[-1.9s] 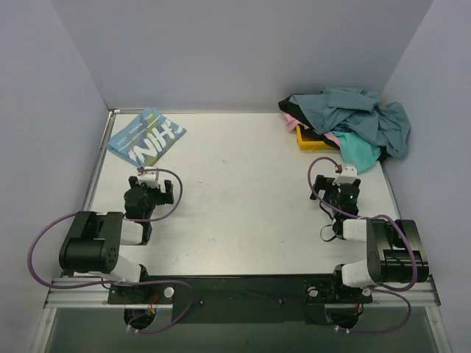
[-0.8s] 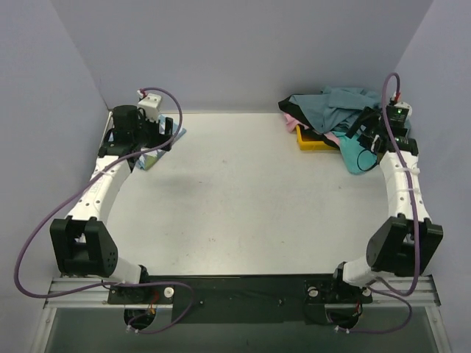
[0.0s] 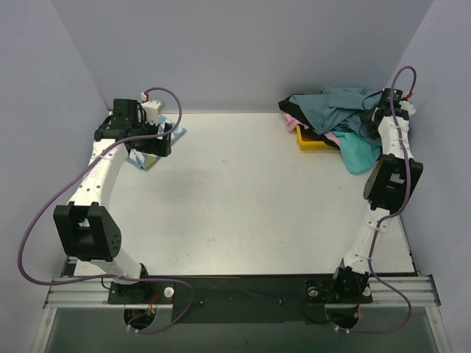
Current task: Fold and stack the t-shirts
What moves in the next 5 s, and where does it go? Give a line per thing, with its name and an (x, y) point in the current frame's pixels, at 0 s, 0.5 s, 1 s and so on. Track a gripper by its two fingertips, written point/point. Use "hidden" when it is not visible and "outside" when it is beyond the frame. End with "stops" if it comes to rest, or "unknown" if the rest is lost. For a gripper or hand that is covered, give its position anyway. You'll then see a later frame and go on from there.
blue-grey t-shirt: (355, 118) (355, 118) (355, 118) (355, 117) (346, 120) (292, 108) (270, 169) (270, 196) (274, 197) (255, 173) (236, 152)
robot's left gripper: (149, 146)/(170, 151) (150, 146)/(171, 151) (151, 146)/(171, 151) (151, 146)/(171, 151) (151, 144)/(171, 150) (145, 136)/(167, 144) (142, 139)/(165, 146) (204, 177)/(216, 191) (236, 192)/(243, 201) (204, 134)/(204, 134) (146, 122)/(146, 122)
robot's right gripper: (363, 123)/(369, 133) (363, 124)/(369, 133) (360, 125)/(365, 140) (361, 128)/(362, 131) (357, 89)/(359, 91) (329, 20)/(333, 20) (277, 83)/(278, 82) (301, 164)/(302, 166) (304, 173)/(306, 175) (351, 116)/(352, 117) (347, 120)/(349, 121)

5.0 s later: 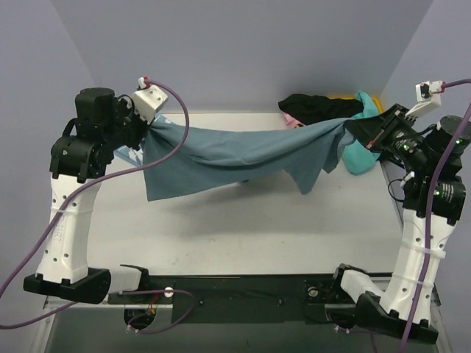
blue-grey t-shirt: (237, 154) (258, 198) (266, 208) (266, 206) (269, 202) (272, 196) (206, 180) (241, 219) (253, 216) (250, 200) (250, 200)
robot's left gripper: (146, 126)/(146, 126) (160, 161)/(167, 168) (202, 189)/(206, 200) (194, 226)/(196, 239) (193, 235)/(195, 246) (173, 178)/(173, 178) (23, 113)/(23, 113) (68, 113)/(68, 113) (149, 138)/(149, 138) (163, 140)/(163, 140) (165, 136)/(165, 136)
robot's right gripper: (346, 122)/(348, 122) (317, 139)/(319, 139) (303, 150)/(304, 151) (304, 152)/(306, 153) (307, 152)/(308, 154) (327, 136)/(329, 137) (375, 155)/(378, 152) (358, 149)/(360, 147) (311, 139)/(312, 140) (301, 126)/(305, 128) (310, 132)/(326, 138)

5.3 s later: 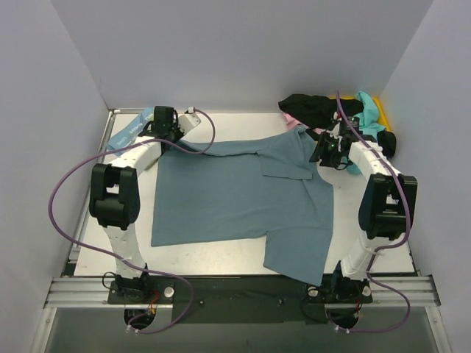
robot's left gripper: (167, 137)/(167, 137) (169, 137)/(169, 137) (169, 137)/(169, 137) (170, 138)/(170, 138) (167, 141)/(167, 141) (164, 163)/(164, 163) (162, 147)/(162, 147) (163, 166)/(167, 179) (255, 165)/(256, 176) (280, 192)/(279, 201) (288, 191)/(286, 198)
robot's right gripper: (310, 161)/(319, 164) (305, 172)/(308, 174) (306, 173)/(311, 175) (308, 176)/(310, 177) (320, 157)/(322, 158) (313, 193)/(314, 195) (316, 173)/(318, 174) (314, 182)/(316, 183) (314, 161)/(315, 163) (309, 162)/(310, 164) (309, 161)/(310, 163)

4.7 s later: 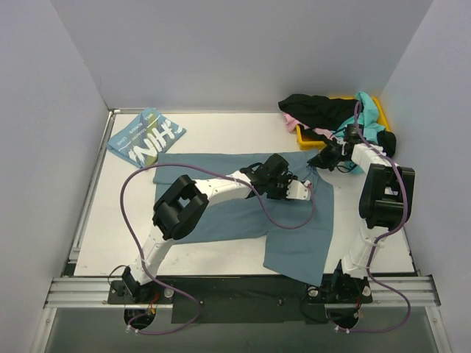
robot's left gripper: (286, 187)/(284, 195) (288, 192)/(287, 195) (288, 181)/(287, 187) (286, 189)/(284, 196) (291, 193)/(290, 200) (289, 193)/(288, 196) (290, 191)/(289, 195) (291, 186)/(290, 190) (290, 184)/(289, 189) (287, 193)/(287, 193) (271, 183)/(271, 183)
robot's right gripper: (308, 162)/(309, 164) (309, 162)/(310, 163) (309, 162)/(310, 164) (309, 163)/(310, 164) (309, 163)/(310, 165) (309, 164)/(310, 165) (309, 164)/(310, 166) (309, 164)/(310, 165) (309, 163)/(311, 165) (310, 163)/(311, 165) (312, 185)/(314, 186)

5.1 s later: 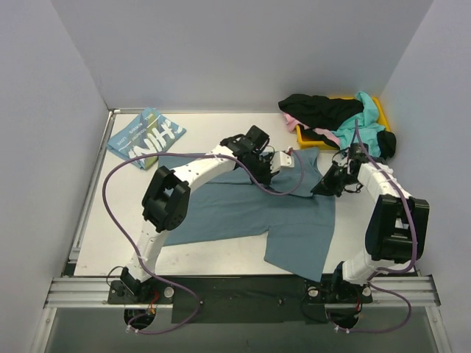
blue-grey t-shirt: (252, 204) (252, 204) (252, 204) (252, 204) (251, 205) (246, 207) (243, 208) (243, 208) (242, 205) (240, 198) (238, 189)
robot's left gripper: (270, 184)/(270, 184) (263, 201)/(263, 201) (263, 201)/(263, 203) (236, 193)/(236, 201) (167, 240)/(168, 250) (154, 244)/(154, 244) (154, 242)/(154, 242) (154, 241)/(154, 241) (152, 235)/(152, 235) (154, 210)/(154, 210) (157, 197)/(157, 197)
robot's right gripper: (311, 191)/(313, 193) (307, 213)/(308, 215) (307, 217)/(313, 222) (333, 191)/(343, 201) (330, 220)/(332, 222) (328, 218)/(338, 230) (308, 256)/(325, 268) (305, 266)/(320, 275) (301, 258)/(304, 260) (301, 210)/(303, 211) (298, 184)/(300, 185)

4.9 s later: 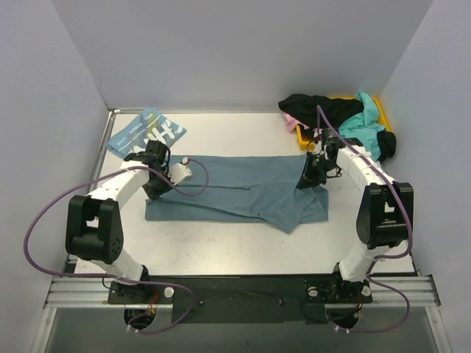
blue-grey t-shirt: (238, 189) (238, 187) (238, 185) (238, 184) (238, 184) (238, 184) (237, 186) (234, 200) (232, 211) stops
robot's left gripper: (156, 199)/(156, 199) (158, 192)/(158, 192) (159, 190)/(159, 190) (159, 190)/(159, 190) (159, 188)/(161, 190) (153, 169)/(158, 175) (158, 206)/(162, 218) (158, 209)/(158, 209) (144, 224)/(150, 243) (144, 172)/(160, 180) (155, 185)/(158, 185)
robot's right gripper: (297, 187)/(299, 188) (301, 180)/(303, 181) (301, 172)/(303, 173) (301, 171)/(303, 172) (300, 168)/(306, 171) (327, 178)/(339, 186) (319, 204)/(329, 215) (325, 216)/(327, 218) (324, 232)/(332, 244) (308, 178)/(318, 186) (309, 184)/(311, 185)

